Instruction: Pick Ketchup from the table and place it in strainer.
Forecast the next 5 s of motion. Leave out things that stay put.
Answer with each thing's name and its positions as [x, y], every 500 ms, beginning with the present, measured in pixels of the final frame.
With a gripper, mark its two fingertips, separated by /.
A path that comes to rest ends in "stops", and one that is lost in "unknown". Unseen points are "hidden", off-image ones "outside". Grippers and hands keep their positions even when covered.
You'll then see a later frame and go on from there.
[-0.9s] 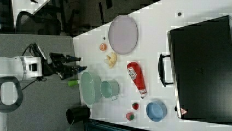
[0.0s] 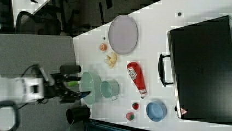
red ketchup bottle: [137, 78] [137, 78] [137, 78] [137, 78] [137, 78] [132, 75] [122, 73] [101, 78] [80, 82] [82, 86] [91, 88]
black two-finger gripper: [90, 92]/[81, 79] [115, 86]/[110, 82] [127, 78]/[123, 77] [134, 75]/[129, 74] [142, 78]/[137, 77] [140, 78]/[136, 76] [130, 76]/[126, 75] [109, 80]/[106, 79] [88, 84]/[85, 84] [88, 88]/[85, 87] [94, 89]/[91, 88]

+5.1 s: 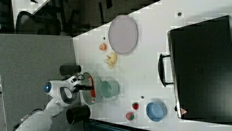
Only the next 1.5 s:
black two-finger gripper: [94, 88]/[91, 87] [79, 88]/[77, 83] [83, 85]/[79, 75] [87, 82]/[80, 67]

